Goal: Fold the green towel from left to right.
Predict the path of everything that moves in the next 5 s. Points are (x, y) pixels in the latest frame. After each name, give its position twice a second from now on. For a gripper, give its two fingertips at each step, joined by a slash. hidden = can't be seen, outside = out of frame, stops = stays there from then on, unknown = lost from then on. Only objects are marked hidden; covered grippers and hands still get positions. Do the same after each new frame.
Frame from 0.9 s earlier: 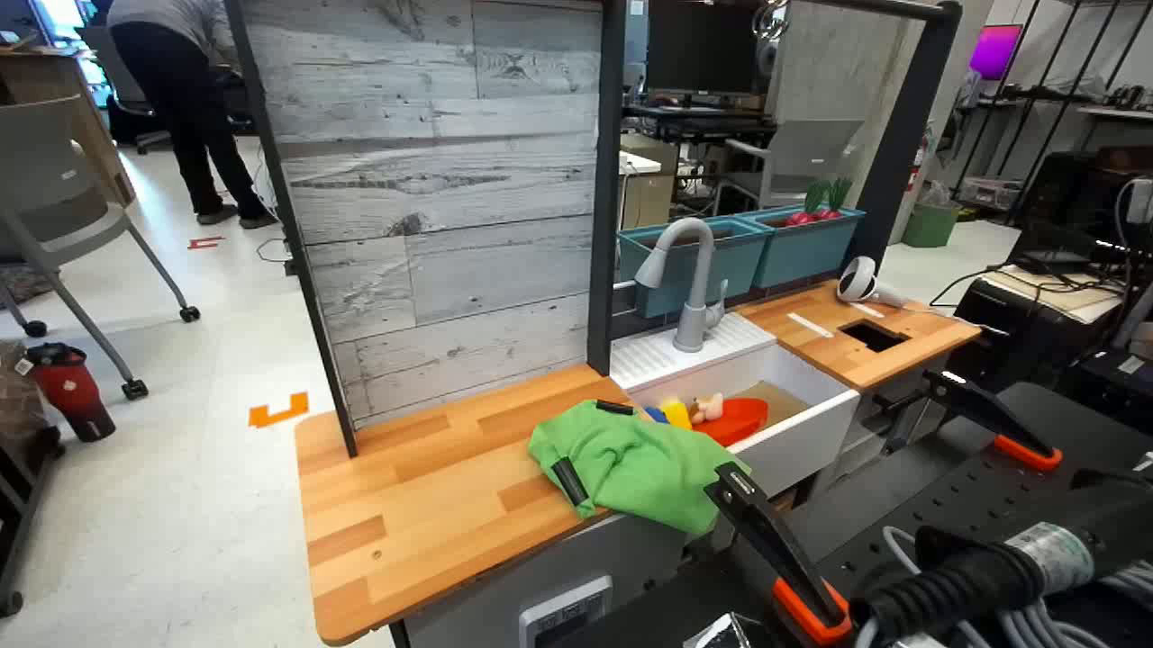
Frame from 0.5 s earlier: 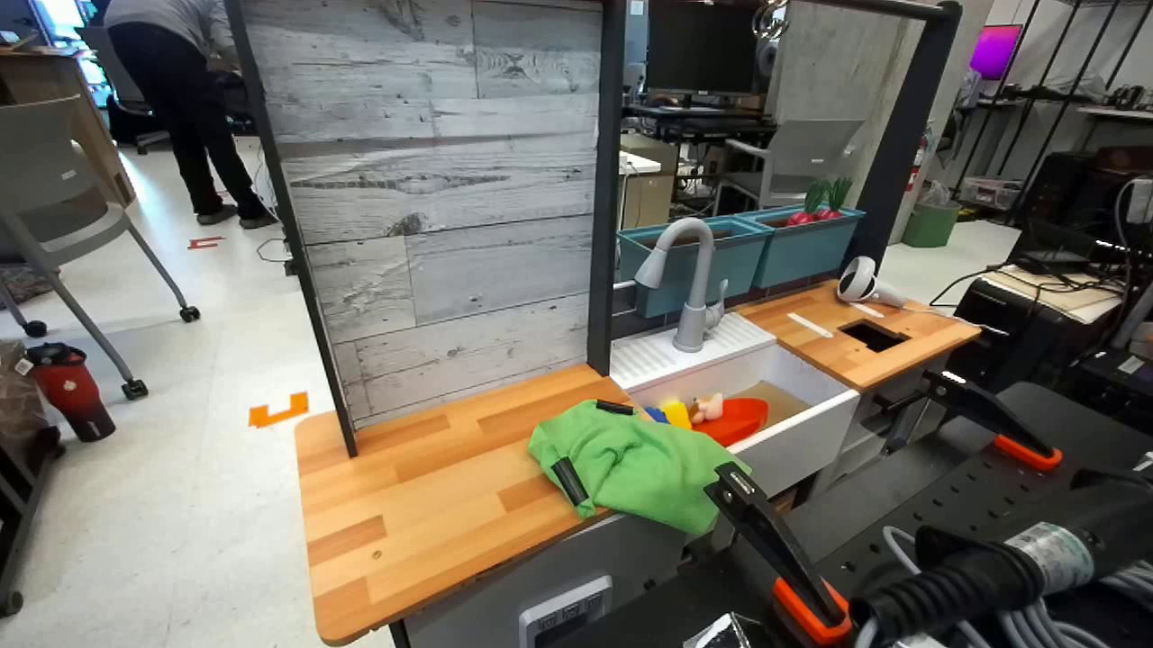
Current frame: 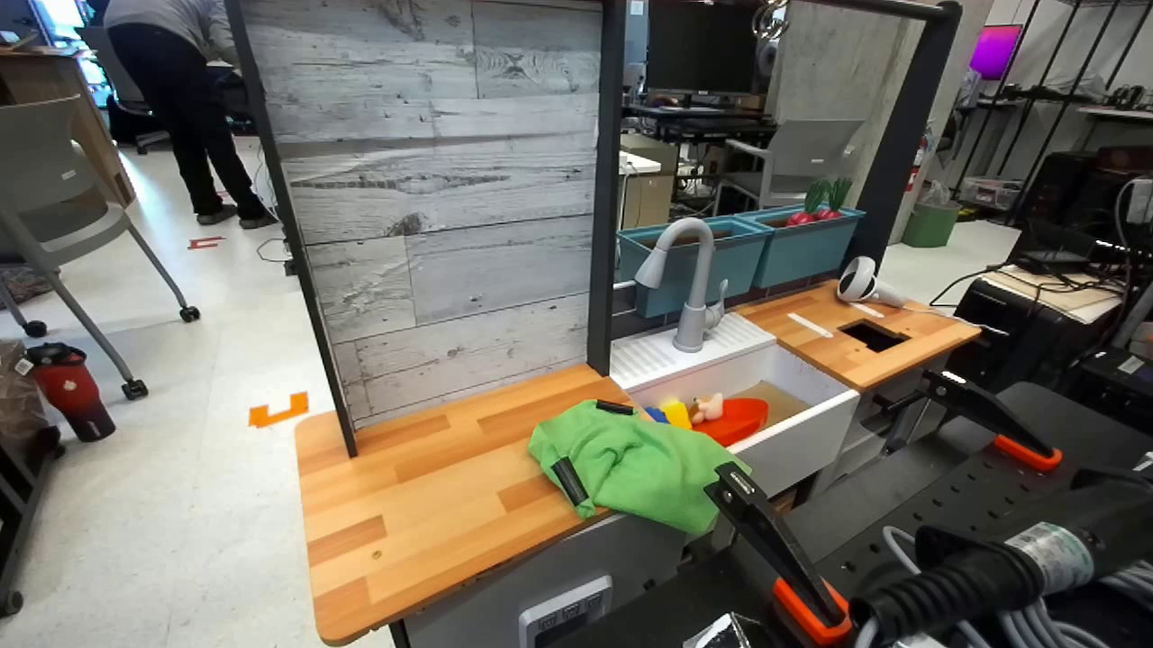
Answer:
green towel: (636, 466) (636, 466) (636, 466) (636, 466) (636, 466) (636, 466) (636, 466) (638, 467) (638, 468) (633, 468) (554, 488)
gripper: outside outside outside (715, 253)/(589, 233) (703, 278)/(587, 263) (684, 366)/(583, 366) (646, 432)/(557, 439) (607, 460)/(525, 471) (575, 487)/(536, 494) (538, 475)/(534, 475) (445, 419)/(441, 420)

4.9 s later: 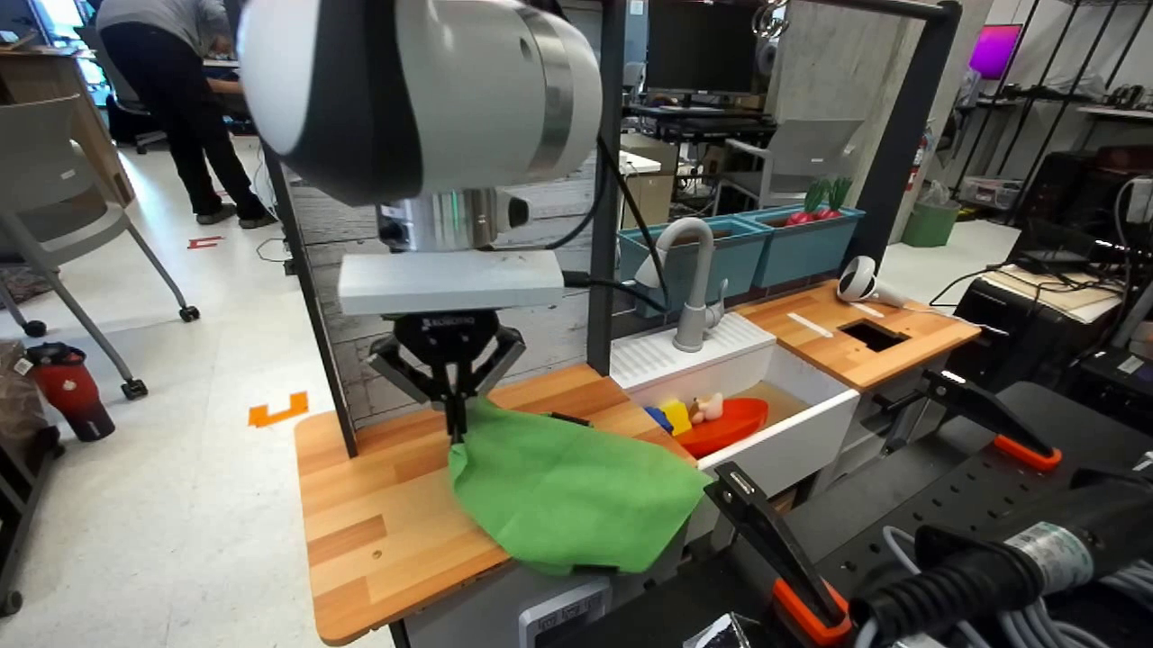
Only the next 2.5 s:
green towel: (575, 488) (433, 488) (440, 493) (463, 499) (488, 510) (491, 517)
gripper: (462, 429)/(458, 429) (340, 358)/(335, 359) (387, 363)/(382, 363) (510, 411)/(506, 411) (584, 499)/(581, 499) (606, 495)/(570, 504)

